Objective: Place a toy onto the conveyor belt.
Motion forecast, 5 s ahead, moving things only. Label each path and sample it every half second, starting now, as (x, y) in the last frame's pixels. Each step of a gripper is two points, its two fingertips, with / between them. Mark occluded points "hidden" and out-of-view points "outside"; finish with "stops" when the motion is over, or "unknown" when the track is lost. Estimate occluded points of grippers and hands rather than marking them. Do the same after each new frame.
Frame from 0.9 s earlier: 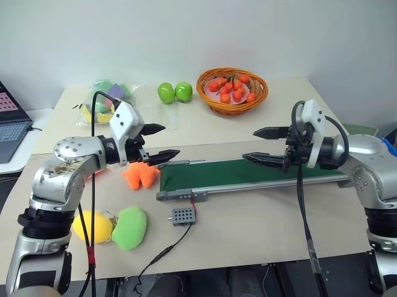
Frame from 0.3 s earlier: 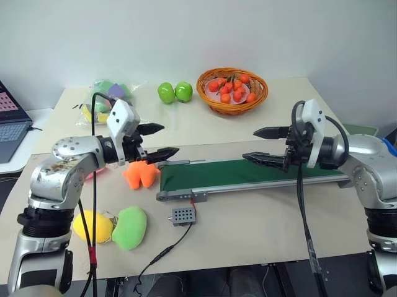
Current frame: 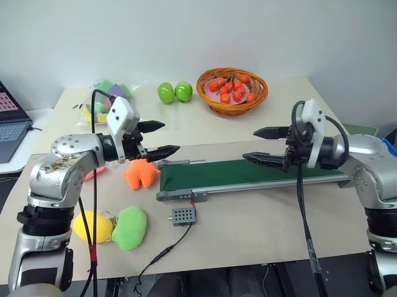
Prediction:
pink plush toy: (83, 167) (83, 167) (83, 167) (83, 167) (83, 167) (83, 167) (77, 167) (68, 129) (124, 110) (168, 128) (182, 168)
left gripper: (165, 124)/(181, 147) (102, 101)/(99, 110) (52, 146)/(56, 163) (53, 165)/(62, 184) (63, 171)/(73, 189) (70, 165)/(78, 185) (70, 170)/(73, 177) (62, 134)/(64, 138) (114, 114)/(116, 118) (159, 128)/(159, 131) (175, 168)/(174, 171)
right gripper: (253, 134)/(242, 155) (252, 133)/(242, 155) (239, 125)/(233, 150) (233, 127)/(229, 152) (241, 124)/(237, 150) (244, 123)/(240, 149) (247, 122)/(242, 149) (244, 122)/(238, 149) (241, 124)/(235, 150) (242, 127)/(234, 152) (248, 124)/(237, 149)

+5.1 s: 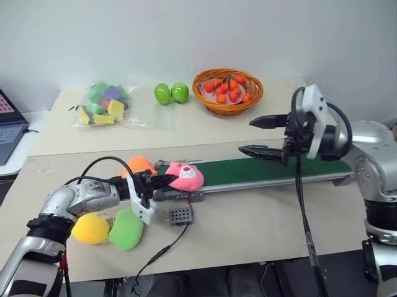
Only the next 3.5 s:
pink plush toy: (185, 176) (184, 172) (218, 169) (253, 165) (287, 162) (320, 158) (344, 155) hidden
left gripper: (178, 176)/(176, 179) (175, 171)/(173, 175) (169, 154)/(173, 165) (164, 137)/(173, 156) (165, 122)/(178, 145) (171, 111)/(185, 135) (171, 101)/(186, 125) (170, 101)/(185, 124)
right gripper: (249, 123)/(238, 148) (249, 124)/(239, 150) (256, 129)/(246, 153) (263, 133)/(253, 156) (272, 131)/(260, 154) (275, 125)/(263, 148) (273, 122)/(260, 145) (272, 122)/(259, 145)

